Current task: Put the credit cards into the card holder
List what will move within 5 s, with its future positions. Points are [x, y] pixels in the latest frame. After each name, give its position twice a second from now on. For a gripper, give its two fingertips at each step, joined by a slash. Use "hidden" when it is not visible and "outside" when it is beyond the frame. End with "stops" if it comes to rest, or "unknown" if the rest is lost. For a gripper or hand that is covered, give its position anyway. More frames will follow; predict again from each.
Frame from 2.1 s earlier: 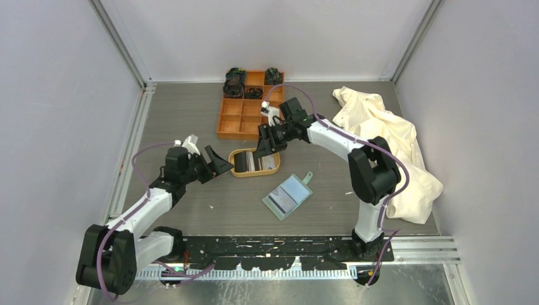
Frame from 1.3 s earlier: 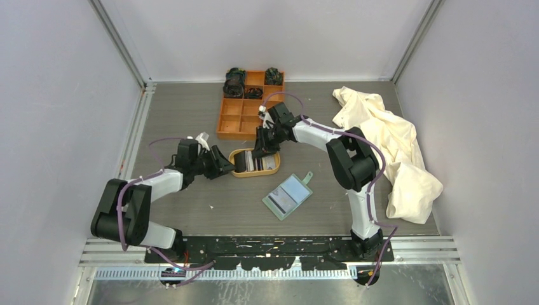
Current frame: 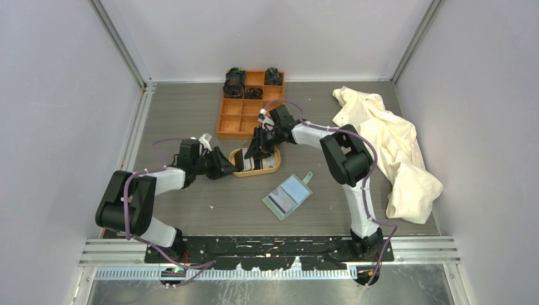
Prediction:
silver credit card with black stripe: [262, 161] [262, 160] [262, 160] [263, 159] [263, 158] [267, 154] [271, 167] [272, 170] [274, 174] [276, 182] [280, 185]
robot's left gripper: [232, 172]/[237, 169] [233, 171]/[238, 168] [233, 170]/[237, 167] [232, 169]/[237, 166] [231, 167]/[236, 164] [226, 169]/[237, 162] [253, 180]/[260, 184] [267, 174]/[272, 178] [277, 181]/[277, 181] [279, 189]/[280, 190] [279, 194]/[279, 194]
robot's right gripper: [246, 157]/[250, 159] [250, 156]/[253, 158] [253, 156]/[256, 157] [256, 154]/[258, 155] [262, 155]/[262, 155] [268, 150]/[268, 150] [272, 162]/[272, 162] [271, 167]/[271, 167] [276, 173]/[277, 166] [283, 180]/[283, 176] [281, 181]/[281, 180]

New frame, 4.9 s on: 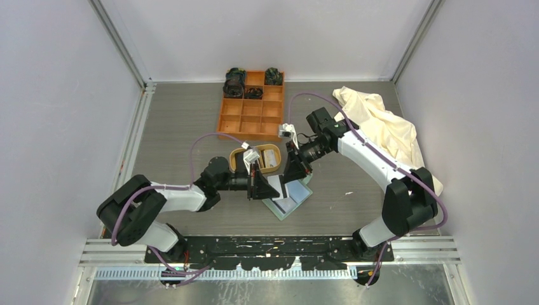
silver credit card with black stripe: [279, 186] [287, 179] [294, 177] [298, 181] [300, 183] [299, 182] [299, 182] [298, 183] [297, 184] [295, 187] [290, 191]
robot's left gripper: [279, 194]/[280, 194] [268, 187]/[272, 192] [260, 212]/[261, 211] [269, 204]/[270, 203] [267, 188]/[269, 188] [286, 190]/[289, 190] [282, 198]/[284, 198] stops
robot's right gripper: [282, 181]/[282, 179] [285, 172]/[285, 172] [299, 171]/[299, 171] [303, 176]/[303, 176] [306, 173]/[306, 173] [305, 175]/[305, 175] [305, 175]/[305, 175] [303, 176]/[303, 176] [302, 177]/[302, 177] [301, 180]/[301, 180] [299, 185]/[299, 185]

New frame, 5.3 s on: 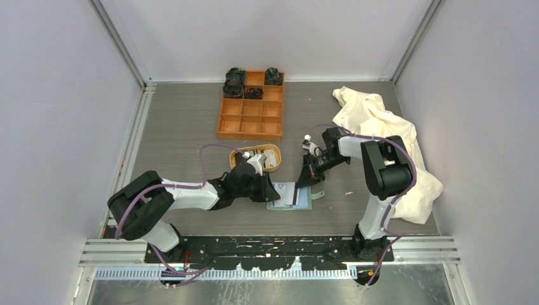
robot's left gripper: [275, 196]/[279, 196] [266, 199]/[271, 199] [265, 201]/[271, 201] [266, 202]/[271, 202] [267, 201]/[273, 201] [268, 201]/[273, 201] [278, 192]/[281, 192] [296, 193]/[298, 194] [293, 192]/[298, 194] [289, 192]/[295, 194] [286, 192]/[289, 194]
robot's right gripper: [297, 187]/[297, 187] [296, 189]/[296, 189] [294, 190]/[294, 190] [290, 190]/[290, 190] [284, 188]/[285, 188] [283, 186]/[286, 187] [284, 187]/[287, 187] stops

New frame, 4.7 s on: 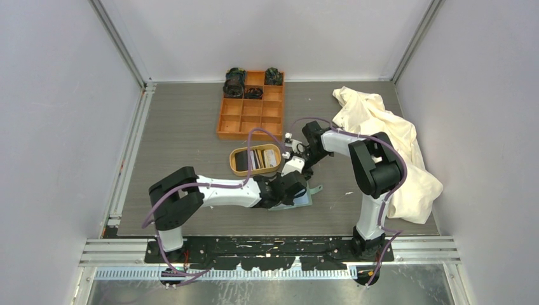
robot's left gripper: [288, 193]/[291, 194] [284, 191]/[287, 192] [262, 191]/[265, 192] [261, 198]/[263, 199] [266, 199]/[268, 199] [267, 197]/[269, 197] [269, 200]/[271, 201] [271, 200]/[273, 200] [268, 196]/[271, 197] [244, 172]/[255, 174] [225, 164]/[237, 160]
robot's right gripper: [285, 187]/[290, 187] [287, 184]/[291, 183] [291, 185]/[292, 185] [290, 191]/[291, 191] [285, 192]/[286, 192] [286, 189]/[292, 187] [284, 191]/[291, 190] [283, 189]/[288, 189] [287, 186]/[293, 184] [289, 160]/[301, 148] [258, 149]/[270, 141]

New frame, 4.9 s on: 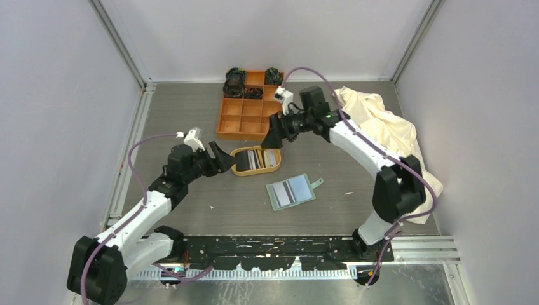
robot's left gripper: [223, 162]/[236, 159] [229, 170]/[239, 166] [232, 168]/[238, 165] [235, 168]/[238, 167] [236, 167]/[239, 166] stops
robot's right gripper: [262, 146]/[273, 137] [252, 157]/[264, 154] [252, 157]/[264, 156] [251, 157]/[262, 157] [246, 154]/[254, 156] [248, 158]/[258, 160] [249, 157]/[255, 159] [246, 155]/[254, 158] [245, 154]/[253, 158] [246, 156]/[254, 159] [250, 158]/[256, 158]

